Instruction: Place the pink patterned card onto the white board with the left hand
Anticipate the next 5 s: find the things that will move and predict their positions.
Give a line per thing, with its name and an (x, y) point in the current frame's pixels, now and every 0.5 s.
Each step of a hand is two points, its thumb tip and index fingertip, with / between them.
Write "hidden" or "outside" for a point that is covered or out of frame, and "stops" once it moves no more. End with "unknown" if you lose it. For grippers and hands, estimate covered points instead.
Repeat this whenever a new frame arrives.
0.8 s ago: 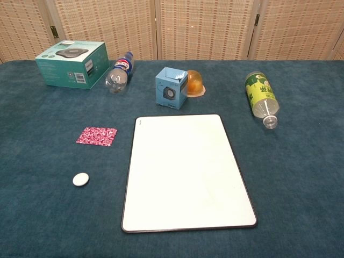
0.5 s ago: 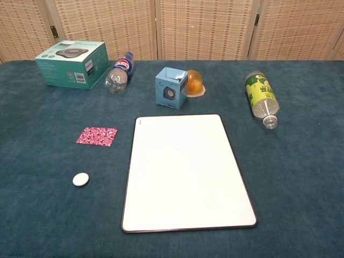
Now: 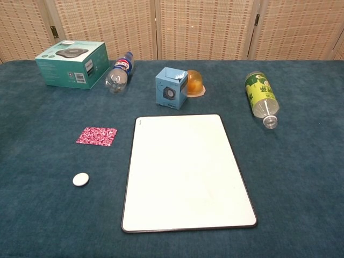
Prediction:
pink patterned card: (97, 137) (97, 137) (97, 137) (97, 137) (97, 137) (97, 137) (98, 137) (102, 137) (137, 148) (166, 157) (166, 157)
left robot hand: outside (15, 113)/(41, 70) (56, 127)/(77, 96) (84, 139)/(101, 115) (92, 145)/(107, 123) (93, 146)/(104, 128) (94, 146)/(104, 127) (97, 146)/(108, 127) (130, 154)/(149, 127) (148, 159)/(173, 128) (107, 166)/(128, 143)

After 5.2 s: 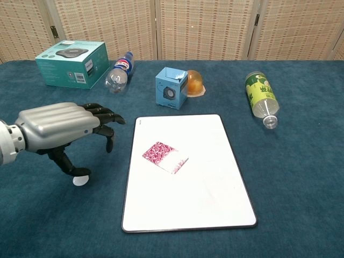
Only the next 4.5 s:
round white magnet: (81, 180) (81, 180) (81, 180) (83, 177) (105, 160) (152, 152) (170, 156) stops
left robot hand: (89, 172)/(109, 151) (74, 187)/(93, 168) (77, 189)/(92, 172) (80, 185)/(93, 172) (102, 168)/(114, 156) (150, 160)/(161, 149) (167, 161)/(179, 148) (163, 151)/(189, 113) (75, 93)/(87, 58) outside

